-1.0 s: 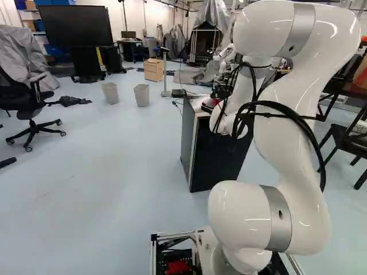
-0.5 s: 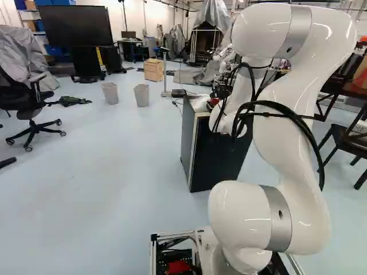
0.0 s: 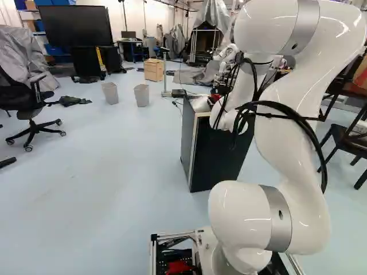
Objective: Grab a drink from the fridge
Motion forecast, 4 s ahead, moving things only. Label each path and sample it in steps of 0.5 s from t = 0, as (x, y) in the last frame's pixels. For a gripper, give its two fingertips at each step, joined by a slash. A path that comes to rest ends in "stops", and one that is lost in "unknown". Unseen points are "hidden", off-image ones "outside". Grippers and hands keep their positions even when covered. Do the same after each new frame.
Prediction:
red and white drink can: hidden hidden hidden hidden (221, 129) (220, 140) (221, 150) (221, 155) (221, 156)
robot's right gripper: (209, 96)/(217, 96) (210, 93)/(217, 92) (209, 93)/(216, 93) (206, 95)/(214, 95) (202, 101)/(210, 101) (198, 111)/(208, 110) (197, 118)/(206, 118) (197, 122)/(206, 122) (197, 122)/(206, 122)

